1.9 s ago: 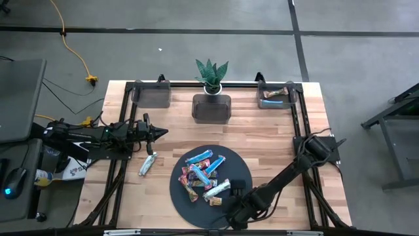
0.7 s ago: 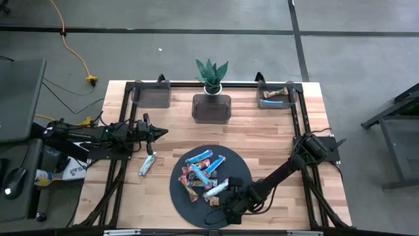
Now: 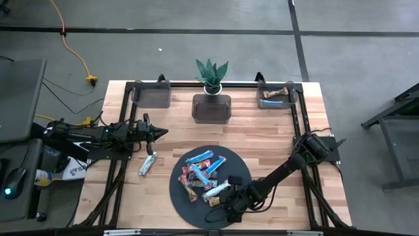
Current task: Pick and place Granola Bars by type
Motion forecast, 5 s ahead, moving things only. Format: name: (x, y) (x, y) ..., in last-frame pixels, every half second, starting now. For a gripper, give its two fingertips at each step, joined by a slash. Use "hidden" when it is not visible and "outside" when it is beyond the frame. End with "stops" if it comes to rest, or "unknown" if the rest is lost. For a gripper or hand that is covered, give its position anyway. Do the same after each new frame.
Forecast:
tan granola bar: (219, 201) (221, 204) (214, 196) (218, 167) (238, 117) (259, 87) (272, 84) (274, 90) (273, 94) (275, 97) (277, 98)
robot's right gripper: (225, 204)/(225, 198) (225, 206)/(225, 202) (218, 200)/(218, 197) (218, 174)/(218, 170) (243, 117)/(245, 114) (268, 89)/(271, 87) (289, 82)/(292, 80) (287, 89)/(288, 86) (281, 94)/(282, 91) (275, 92)/(276, 89) (279, 93)/(280, 90)

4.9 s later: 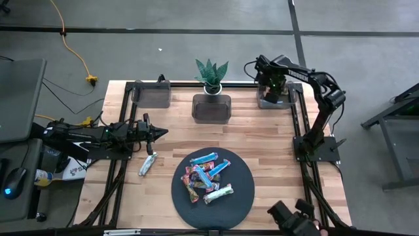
robot's right gripper: (279, 92)/(280, 89) (279, 94)/(281, 89) (276, 96)/(280, 89) (263, 101)/(267, 95) (247, 124)/(248, 117) (232, 153)/(231, 143) (230, 188)/(228, 178) (224, 197)/(223, 188) (220, 199)/(219, 189) stops

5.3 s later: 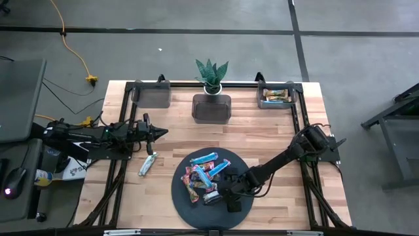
white granola bar: (218, 193) (217, 193) (207, 188) (197, 183) (189, 176) (186, 166) (196, 145) (223, 119) (256, 94) (276, 83) (275, 91)
robot's right gripper: (223, 197)/(222, 189) (223, 197)/(222, 190) (223, 196)/(223, 193) (209, 191)/(209, 187) (196, 181)/(195, 179) (193, 172)/(191, 170) (197, 155)/(195, 152) (236, 116)/(237, 113) (271, 91)/(274, 89) (284, 89)/(287, 87) (290, 93)/(291, 90)

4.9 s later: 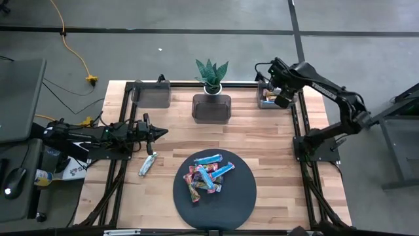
white granola bar: (276, 90) (275, 93) (274, 96) stops
robot's right gripper: (289, 93)/(291, 90) (287, 96)/(289, 92) (280, 95)/(281, 92) (276, 96)/(277, 93) (277, 97)/(279, 91) (277, 95)/(281, 89) (271, 94)/(276, 89) (257, 92)/(261, 86) (241, 99)/(243, 92) (226, 143)/(224, 134) (223, 164)/(220, 156)

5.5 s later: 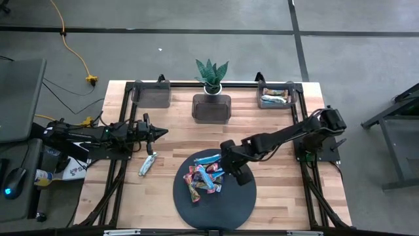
blue granola bar: (222, 170) (222, 170) (222, 170) (222, 170) (222, 171) (223, 169) (210, 160) (200, 146) (196, 115) (198, 109) (201, 109)
robot's right gripper: (227, 173)/(224, 166) (226, 173)/(222, 166) (225, 175)/(222, 167) (224, 176)/(221, 168) (224, 175)/(223, 170) (227, 174)/(227, 172) (216, 166)/(216, 164) (199, 152)/(198, 151) (192, 126)/(191, 124) (193, 93)/(194, 91) (205, 95)/(206, 94)

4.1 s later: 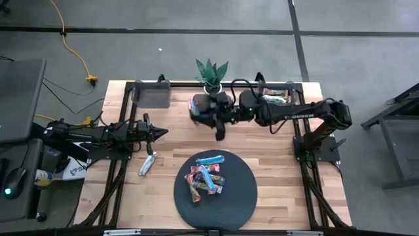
blue granola bar: (196, 108) (199, 109) (201, 109) (204, 109) (208, 111) hidden hidden hidden hidden hidden (212, 111)
robot's right gripper: (191, 118)/(191, 117) (196, 89)/(196, 88) (207, 100)/(207, 98) (209, 112)/(210, 110) (210, 107)/(211, 106) (210, 110)/(211, 108) (211, 112)/(212, 109) (211, 116)/(213, 111) (208, 117)/(210, 110) (202, 145)/(202, 139) (205, 168)/(203, 161)

